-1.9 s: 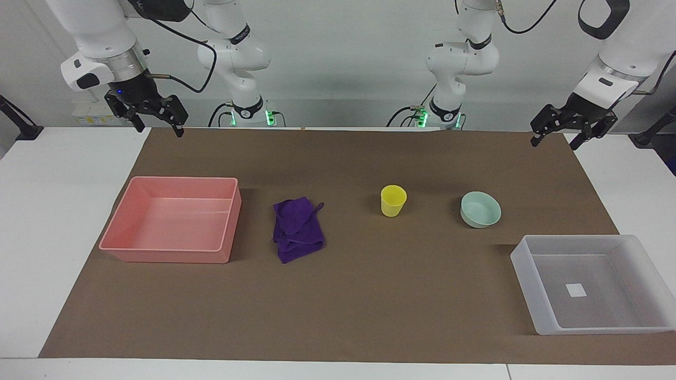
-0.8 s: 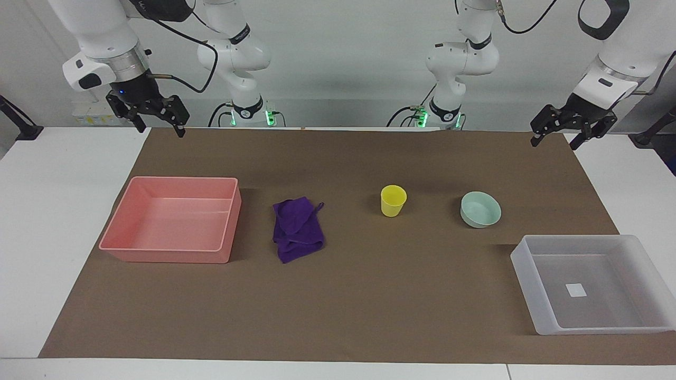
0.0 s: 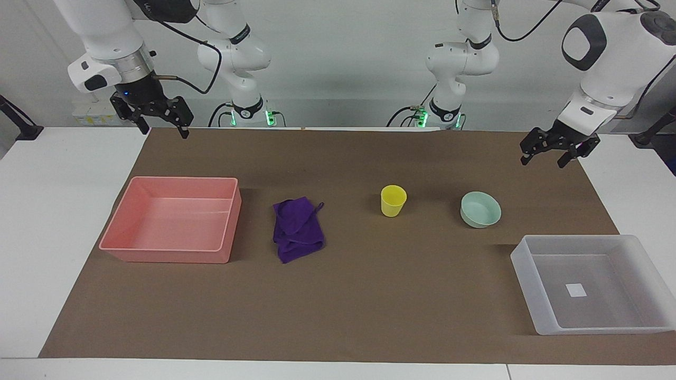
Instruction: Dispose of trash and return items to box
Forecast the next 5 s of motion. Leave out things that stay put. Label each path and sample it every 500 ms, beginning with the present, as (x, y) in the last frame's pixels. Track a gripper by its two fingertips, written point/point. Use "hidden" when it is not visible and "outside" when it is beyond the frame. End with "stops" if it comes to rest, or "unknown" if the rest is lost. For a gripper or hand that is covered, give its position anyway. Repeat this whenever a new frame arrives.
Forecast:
purple cloth: (298, 229) (298, 229) (298, 229) (298, 229) (298, 229) (298, 229) (298, 230) (297, 231) (296, 231) (272, 206) (239, 198)
mint green bowl: (481, 209) (481, 209) (481, 209) (481, 209) (478, 210) (477, 209) (512, 213) (557, 229) (564, 234) (592, 270) (595, 280)
robot's left gripper: (516, 174)/(549, 176) (498, 194)/(528, 195) (486, 204)/(514, 205) (481, 205)/(506, 205) (487, 209)/(492, 209) (495, 209)/(496, 209) (531, 211)/(532, 211) (578, 227)/(579, 227) (602, 258)/(603, 258) (617, 275)/(618, 275) (607, 282)/(609, 281)
robot's right gripper: (147, 132)/(184, 136) (148, 134)/(185, 138) (158, 148)/(195, 152) (197, 189)/(233, 191) (250, 235)/(282, 235) (272, 236)/(302, 236) (278, 236)/(294, 236) (285, 236)/(286, 236) (278, 220)/(280, 220) (258, 193)/(260, 193) (194, 187)/(196, 187)

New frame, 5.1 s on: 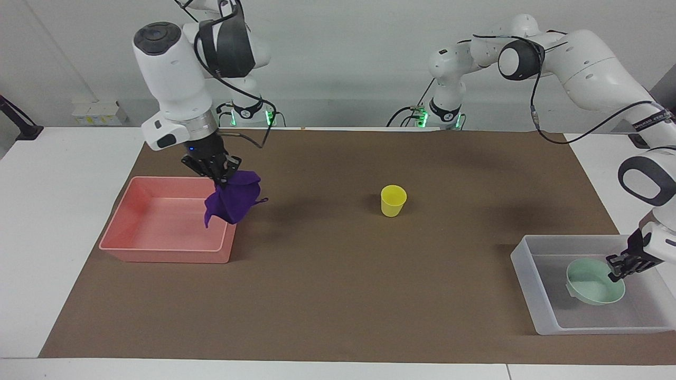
purple cloth: (233, 197) (178, 203) (186, 214) (187, 220) stops
mint green bowl: (595, 281) (581, 283) stops
robot's left gripper: (604, 282)/(605, 282) (598, 280)/(599, 280) (593, 279)/(604, 278) (595, 274)/(626, 272) (571, 248)/(609, 250) (506, 233)/(543, 237) (441, 221)/(475, 225) (408, 204)/(439, 209) (392, 200)/(421, 202) (399, 202)/(407, 203) (407, 204)/(408, 204)
robot's right gripper: (183, 188)/(185, 188) (161, 202)/(163, 203) (178, 211)/(179, 211) (174, 213)/(185, 214) (152, 198)/(183, 202) (145, 170)/(180, 173) (132, 130)/(169, 133) (134, 126)/(171, 129) (141, 127)/(178, 130) stops

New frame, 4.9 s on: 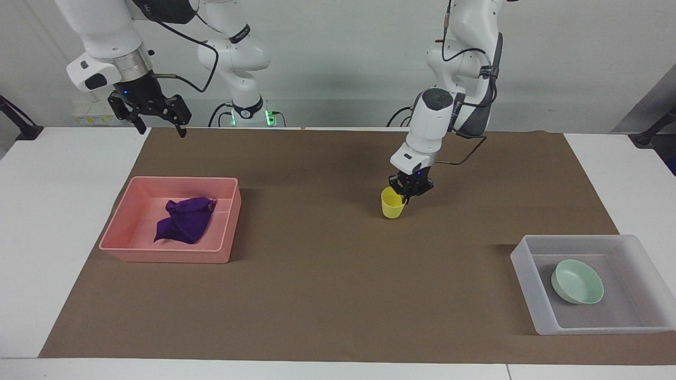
yellow cup: (394, 203) (442, 205) (487, 208) (574, 237) (593, 258) (590, 270) (581, 271) stops
robot's left gripper: (403, 203)/(404, 203) (453, 207)/(455, 207) (544, 215)/(545, 215) (605, 241)/(606, 241) (613, 264)/(615, 264) (608, 270)/(609, 270) (593, 273)/(594, 273) (591, 272)/(599, 272) (594, 262)/(627, 263) (559, 230)/(596, 235) (513, 200)/(549, 206)

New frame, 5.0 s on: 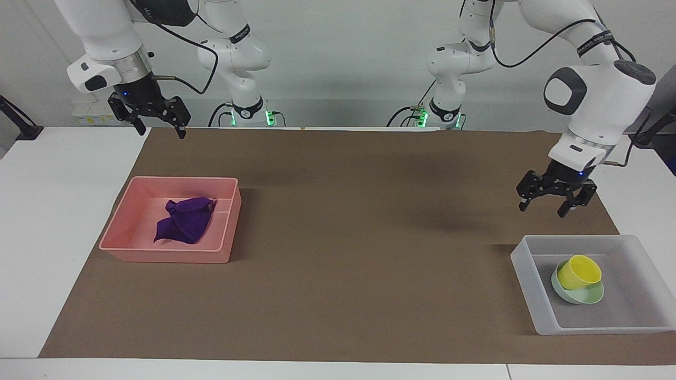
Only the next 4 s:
robot's left gripper: (512, 199)/(548, 204) (509, 176)/(546, 182) (514, 165)/(552, 171) (522, 162)/(561, 166) (530, 152)/(570, 156) (518, 148)/(558, 154) (519, 145)/(558, 151) (523, 145)/(562, 150) (527, 146)/(566, 150)

